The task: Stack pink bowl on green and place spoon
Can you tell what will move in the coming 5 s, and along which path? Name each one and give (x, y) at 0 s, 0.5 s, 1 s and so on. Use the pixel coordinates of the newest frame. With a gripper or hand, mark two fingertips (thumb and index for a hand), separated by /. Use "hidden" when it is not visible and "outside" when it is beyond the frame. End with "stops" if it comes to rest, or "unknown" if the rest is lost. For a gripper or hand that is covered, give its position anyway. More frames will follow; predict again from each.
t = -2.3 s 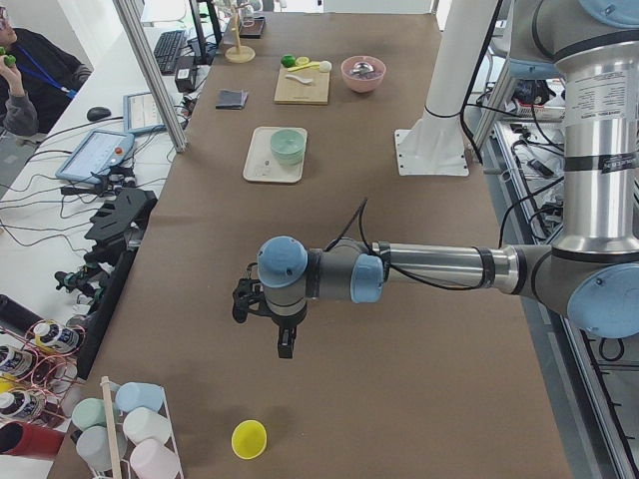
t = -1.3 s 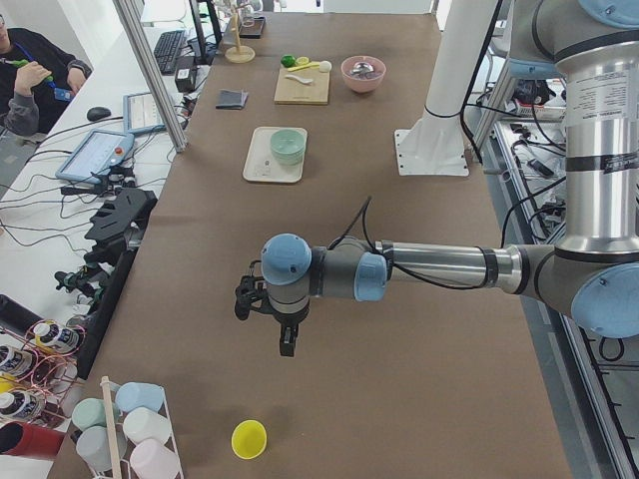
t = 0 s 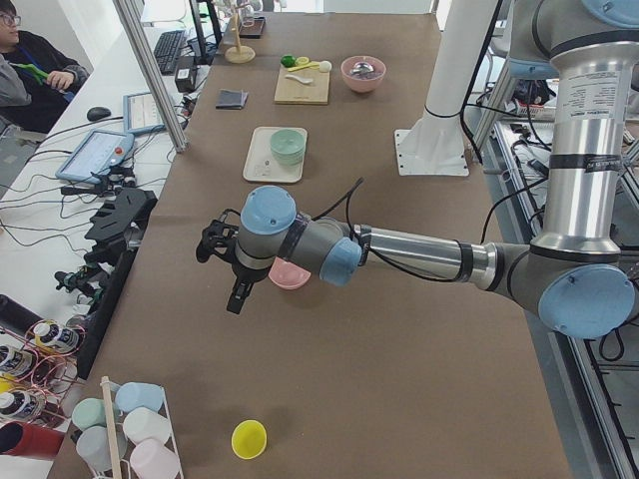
small pink bowl: (289, 270) (289, 270) (289, 270) (289, 270) (289, 270) (288, 271) (288, 271) (288, 271) (286, 267) (285, 262) (281, 255)
hand on the left: outside outside outside (27, 68)/(34, 67) (29, 69)/(37, 69) (31, 70)/(40, 72) (33, 70)/(42, 72) (39, 72)/(51, 77) stops
hand on the right: (52, 74)/(47, 82) (52, 74)/(47, 82) (54, 75)/(50, 83) (57, 78)/(55, 85) (62, 78)/(60, 86) stops
robot's left gripper: (236, 307)/(251, 274) (228, 291)/(244, 260) (251, 294)/(267, 265) (270, 301)/(281, 275) (276, 299)/(285, 277) (280, 293)/(285, 280) (280, 289)/(284, 278) (281, 287)/(283, 282) (280, 286)/(282, 281) (280, 282)/(281, 281) (272, 265)/(272, 265)
robot's right gripper: outside (301, 15)/(296, 7) (300, 36)/(297, 27) stops

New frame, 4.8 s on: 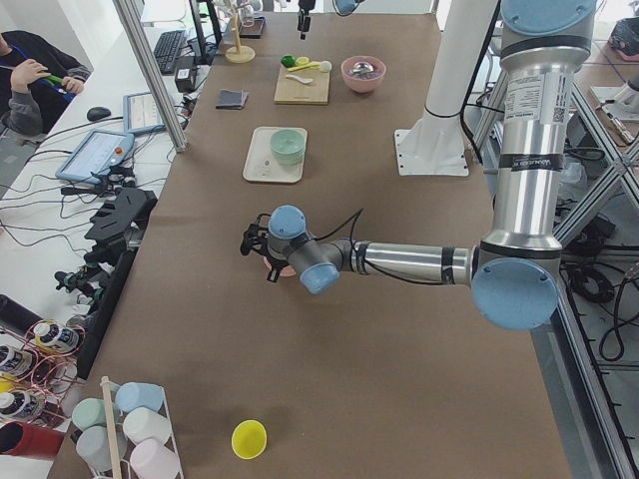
small pink bowl: (284, 258) (276, 251) (272, 252) (269, 255) (269, 255) (266, 244) (263, 231) (262, 213) (271, 178) (280, 143) (284, 132)
robot's left gripper: (277, 272)/(277, 271) (268, 262)/(269, 262) (264, 256)/(264, 255) (262, 264)/(262, 263) (258, 274)/(261, 265) (264, 271)/(266, 263) (266, 264)/(266, 263) (254, 229)/(254, 229) (258, 176)/(259, 175) (279, 148)/(279, 147) (284, 146)/(284, 145)

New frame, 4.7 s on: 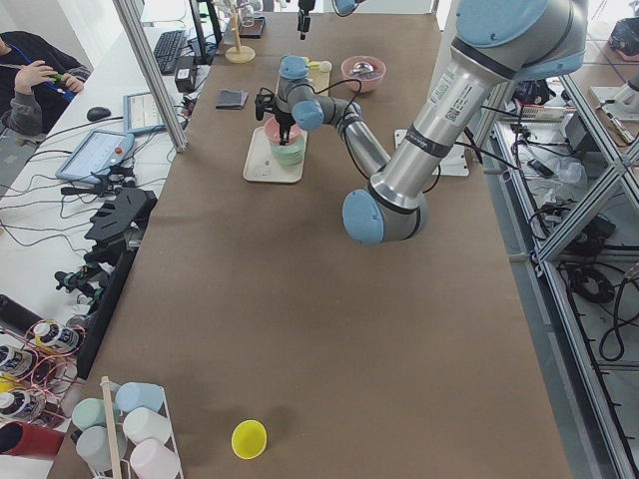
robot's left gripper: (282, 145)/(282, 144) (284, 146)/(284, 146) (286, 148)/(286, 147) (285, 151)/(285, 150) (284, 153)/(284, 152) (284, 153)/(284, 152) (280, 153)/(280, 140) (271, 165)/(275, 143) (244, 231)/(258, 207) (232, 305)/(254, 277) (240, 332)/(263, 302)
robot's right gripper: (301, 38)/(299, 29) (301, 38)/(298, 29) (301, 38)/(298, 29) (301, 38)/(298, 29) (301, 38)/(298, 29) (301, 38)/(298, 29) (300, 38)/(298, 29) (298, 38)/(297, 30) (296, 43)/(296, 35) (296, 57)/(297, 48) (290, 72)/(294, 63)

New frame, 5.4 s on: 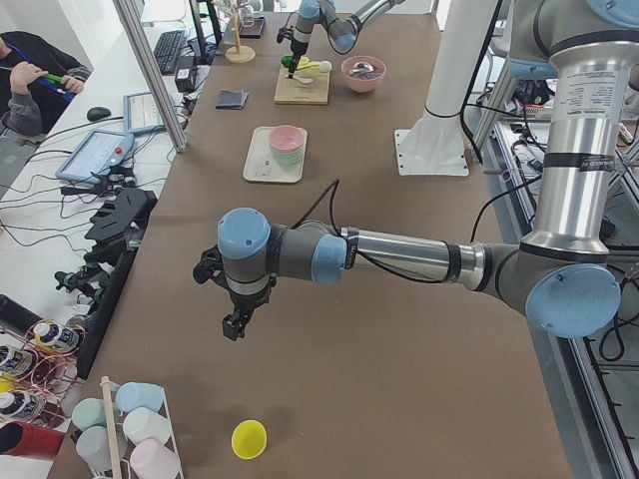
white spoon: (300, 79) (300, 79) (299, 79) (294, 77) (289, 76) (284, 79) (281, 94) (280, 116) (281, 131) (285, 133) (288, 135)
robot's left gripper: (241, 334)/(264, 303) (239, 332)/(262, 301) (239, 331)/(262, 300) (238, 330)/(261, 299) (241, 332)/(262, 301) (256, 346)/(268, 310) stops
robot's right gripper: (289, 76)/(293, 68) (288, 79)/(291, 72) (289, 77)/(291, 74) (290, 76)/(291, 74) (281, 73)/(282, 71) (271, 73)/(273, 72) (266, 85)/(269, 84) (260, 114)/(263, 113) (266, 120)/(269, 118) (270, 123)/(273, 121) (273, 126)/(276, 124)

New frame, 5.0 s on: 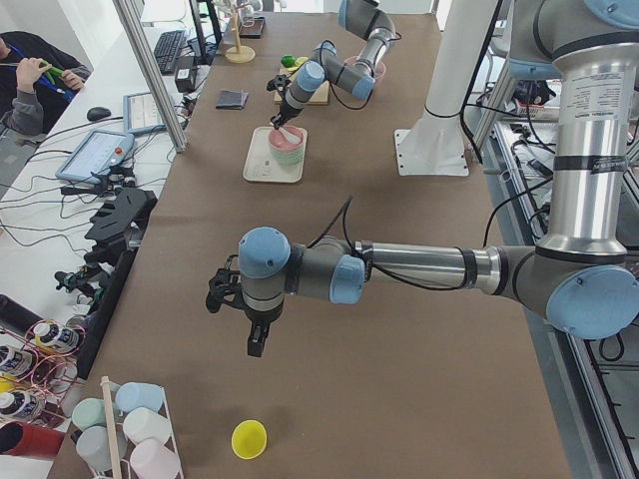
hand on the left: (39, 66)/(51, 67) (31, 67)/(40, 65) (24, 69)/(29, 64) (21, 67)/(25, 60) (19, 65)/(22, 55) (17, 64)/(18, 52) (16, 65)/(14, 54) (15, 65)/(9, 57) stops
robot's left gripper: (258, 348)/(269, 312) (258, 348)/(269, 312) (258, 348)/(269, 312) (258, 349)/(269, 312) (260, 355)/(270, 318) (265, 364)/(273, 327) (268, 370)/(275, 332) (274, 379)/(279, 340) (278, 367)/(283, 329) (281, 355)/(285, 318) (279, 350)/(284, 313)
robot's right gripper: (273, 126)/(276, 124) (275, 128)/(278, 126) (274, 129)/(279, 125) (269, 124)/(283, 113) (268, 91)/(275, 79) (273, 49)/(273, 38) (298, 18)/(294, 7) (325, 11)/(323, 0) (330, 10)/(328, 0) (329, 11)/(327, 0) (328, 14)/(325, 5)

